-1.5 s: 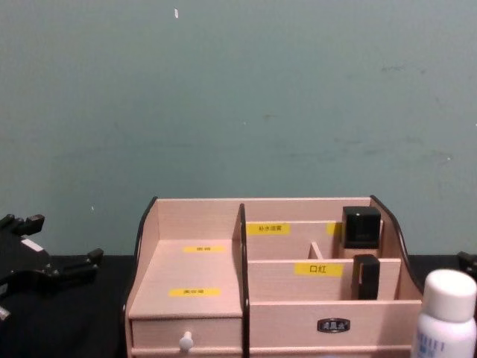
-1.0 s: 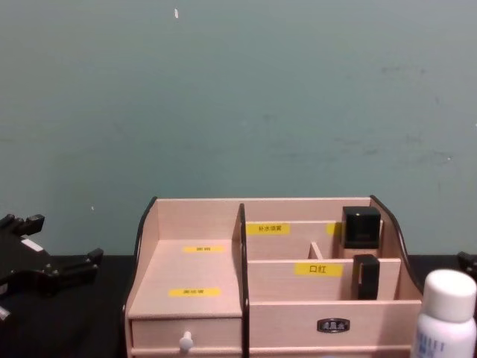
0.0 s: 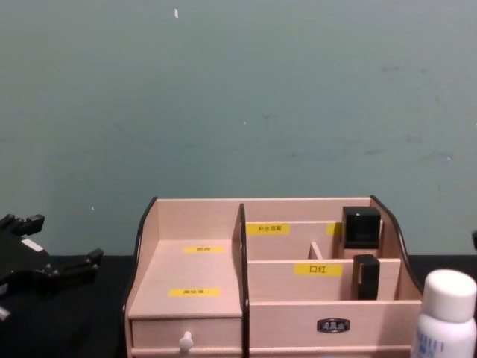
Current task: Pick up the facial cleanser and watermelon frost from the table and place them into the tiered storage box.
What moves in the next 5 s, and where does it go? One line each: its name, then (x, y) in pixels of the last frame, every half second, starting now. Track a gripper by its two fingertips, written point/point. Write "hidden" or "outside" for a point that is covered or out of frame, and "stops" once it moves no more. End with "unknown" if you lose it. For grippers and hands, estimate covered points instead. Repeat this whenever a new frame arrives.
robot's right gripper: outside outside outside outside outside outside/(469, 330) outside/(458, 330) outside/(452, 328) outside/(450, 329) outside/(441, 335) outside/(441, 335)

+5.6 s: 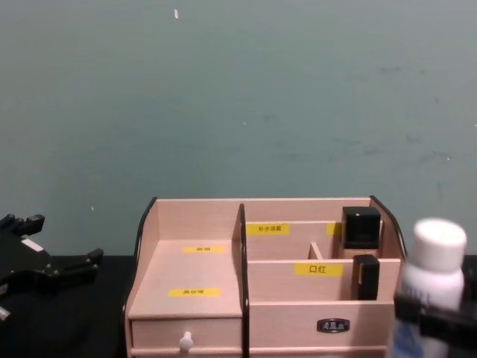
white spray bottle: (425, 316) (359, 204) (320, 181) (302, 182) (296, 191) (295, 207) (295, 223) (296, 233) stops
robot's right gripper: (402, 306)/(430, 284) (334, 196)/(365, 180) (294, 170)/(325, 157) (282, 177)/(312, 165) (271, 179)/(301, 167) (270, 200)/(299, 188) (275, 216)/(303, 205) (268, 216)/(313, 198) (283, 168)/(333, 147) (337, 274)/(389, 239) outside/(411, 352)

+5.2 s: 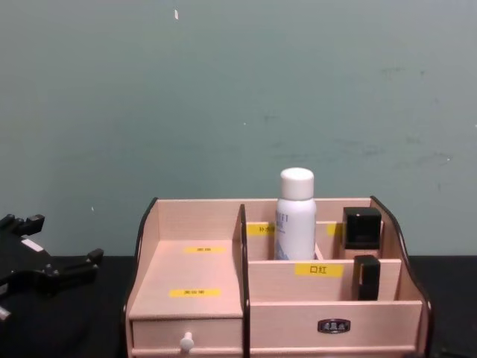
cream jar with blue lid: hidden hidden hidden hidden hidden hidden (307, 357) (252, 295) (208, 252) (198, 246) (195, 246)
robot's right gripper: outside outside outside outside outside outside outside/(337, 354) (237, 296)/(276, 264) (184, 239)/(224, 215) (188, 225)/(225, 206) (180, 230)/(216, 211)

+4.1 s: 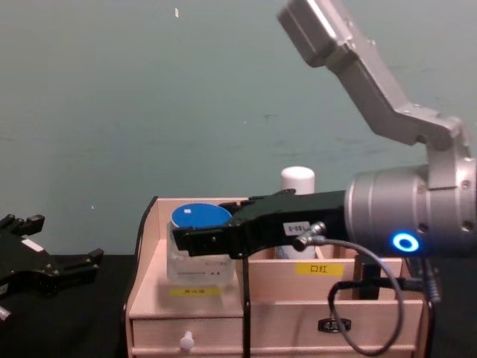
cream jar with blue lid: (200, 245) (198, 246) (195, 246) (193, 248) (192, 252) stops
robot's right gripper: (184, 237)/(222, 214) (189, 223)/(225, 205) (178, 233)/(214, 214) (177, 241)/(213, 222) (172, 243)/(222, 216) (177, 206)/(228, 179) (244, 179)/(300, 152) (385, 154)/(450, 137) (448, 188)/outside stops

